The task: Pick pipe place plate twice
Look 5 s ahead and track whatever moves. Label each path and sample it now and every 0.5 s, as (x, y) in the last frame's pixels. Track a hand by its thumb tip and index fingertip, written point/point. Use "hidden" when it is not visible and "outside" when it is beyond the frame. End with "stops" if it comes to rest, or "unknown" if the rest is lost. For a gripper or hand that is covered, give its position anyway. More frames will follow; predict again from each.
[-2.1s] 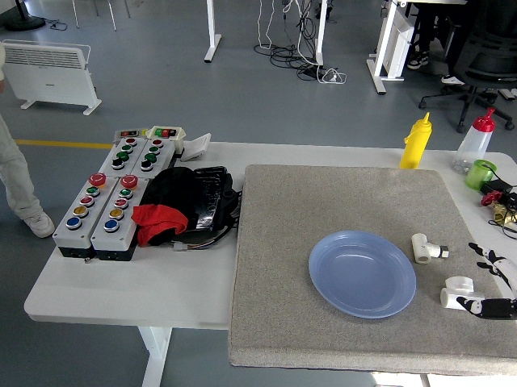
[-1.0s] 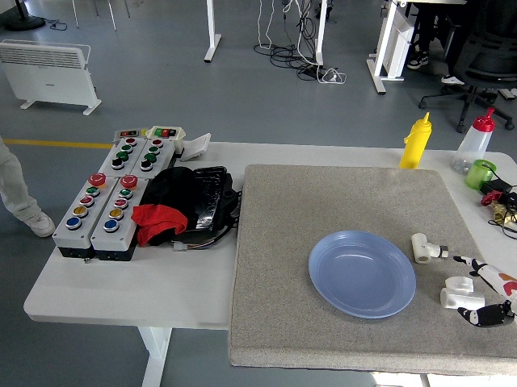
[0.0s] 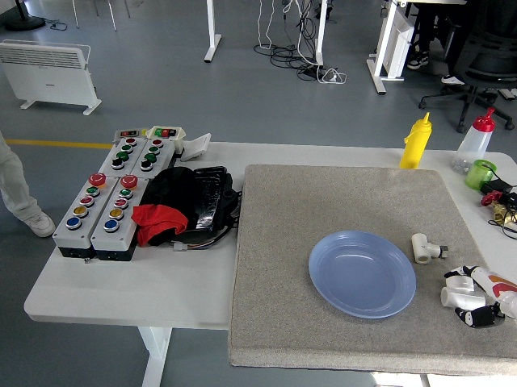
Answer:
large white pipe tee fitting: (462, 293) (460, 286) (427, 261) (380, 245) (364, 247) (347, 247) (334, 255) stops
five-fingered robot hand: (456, 309)/(444, 276) (452, 302)/(443, 268) (421, 277)/(411, 243) (376, 261)/(362, 230) (367, 264)/(351, 233) (390, 254)/(376, 212) (420, 251)/(407, 206) (427, 264)/(412, 223) (424, 262)/(410, 222) (425, 265)/(410, 230) (426, 266)/(411, 239)

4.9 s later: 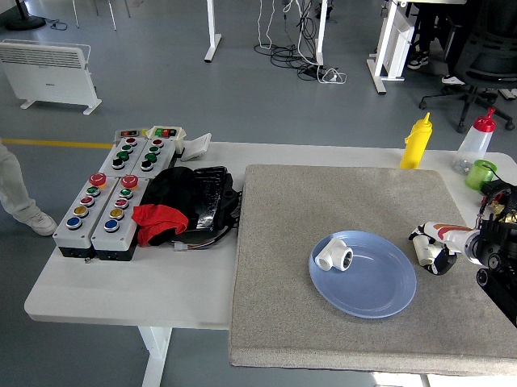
white pipe tee with metal thread: (429, 250) (434, 252) (431, 232) (396, 252) (377, 269) (369, 280) stops
five-fingered robot hand: (425, 266)/(410, 239) (429, 268)/(415, 240) (427, 249)/(413, 219) (395, 270)/(374, 239) (380, 287)/(354, 257) (385, 292)/(354, 249) (387, 249)/(369, 195) (404, 195)/(415, 148) (454, 178)/(465, 155) outside outside

